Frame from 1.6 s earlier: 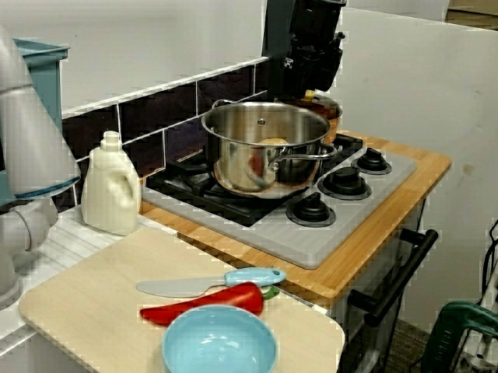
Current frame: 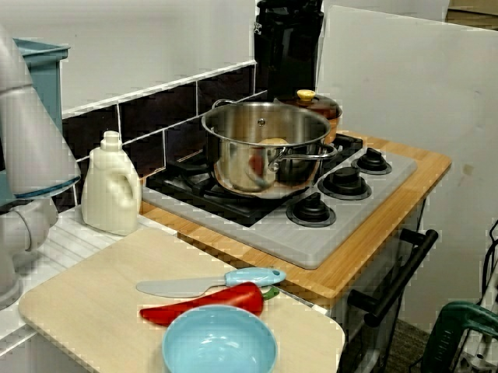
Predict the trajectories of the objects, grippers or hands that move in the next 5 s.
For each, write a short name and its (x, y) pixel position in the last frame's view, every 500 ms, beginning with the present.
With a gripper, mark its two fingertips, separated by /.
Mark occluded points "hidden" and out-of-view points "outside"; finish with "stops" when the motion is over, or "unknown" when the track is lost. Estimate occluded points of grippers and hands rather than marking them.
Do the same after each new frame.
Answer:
black robot gripper: (268, 67)/(302, 60) (241, 89)/(277, 78) (230, 108)/(266, 96) (241, 124)/(275, 114) (242, 130)/(276, 120) (240, 135)/(276, 123) (237, 139)/(275, 127) (238, 139)/(277, 125) (249, 136)/(281, 125) (259, 143)/(275, 137) (265, 143)/(274, 140)

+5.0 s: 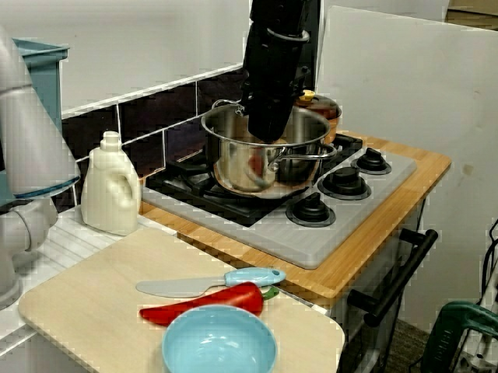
stainless steel pot: (266, 149) (266, 149) (261, 151) (248, 156) (236, 160) stops
toy chicken drumstick: (272, 150) (274, 150) (269, 151) (255, 153) (240, 155) stops
black robot gripper: (265, 143)/(274, 140) (248, 152)/(258, 148) (232, 158)/(243, 154) (217, 160)/(228, 156) (202, 162)/(214, 158) (208, 159)/(220, 155) (214, 156)/(226, 152) (221, 153)/(233, 148) (221, 154)/(246, 145) (210, 154)/(254, 143) (201, 150)/(254, 141)

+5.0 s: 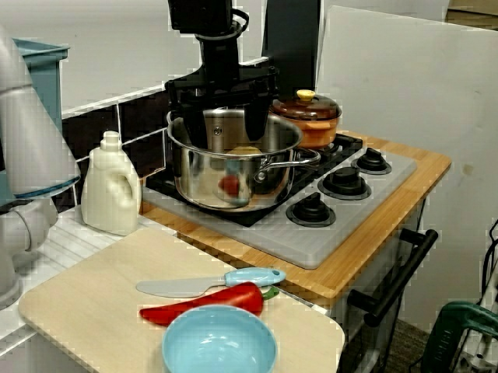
black robot gripper: (201, 150)/(254, 141) (202, 158)/(256, 151) (203, 166)/(258, 162) (205, 172)/(259, 170) (211, 171)/(255, 171) (217, 171)/(251, 171) (218, 166)/(243, 166) (218, 160)/(235, 160) (216, 158)/(237, 156) (210, 159)/(252, 155) (208, 159)/(263, 154)

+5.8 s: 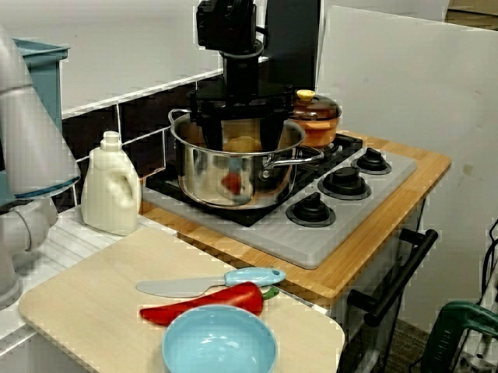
stainless steel pot: (239, 159) (239, 159) (239, 159) (240, 154) (240, 149) stops
black robot gripper: (216, 156)/(268, 152) (216, 162)/(268, 158) (217, 167)/(268, 165) (226, 167)/(260, 165) (234, 166)/(252, 165) (235, 163)/(249, 162) (231, 157)/(249, 155) (222, 160)/(255, 157) (214, 162)/(261, 159) (213, 165)/(263, 163) (219, 166)/(259, 166)

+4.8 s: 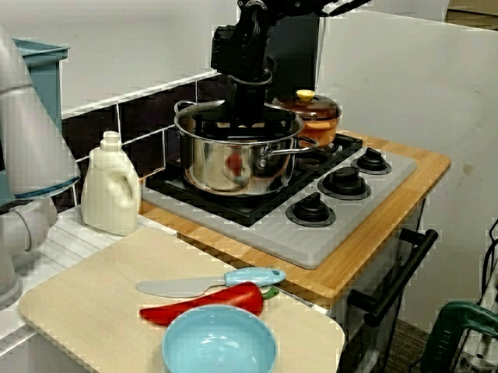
toy chicken drumstick: (241, 145) hidden hidden hidden (233, 109) (230, 79) (227, 49) (231, 27) (239, 10) hidden hidden
black robot gripper: (216, 166)/(261, 166) (224, 166)/(254, 165) (228, 159)/(249, 158) (225, 142)/(248, 140) (222, 126)/(247, 123) (219, 97)/(245, 94) (216, 69)/(243, 65) (219, 45)/(246, 41) (226, 23)/(253, 19) outside outside

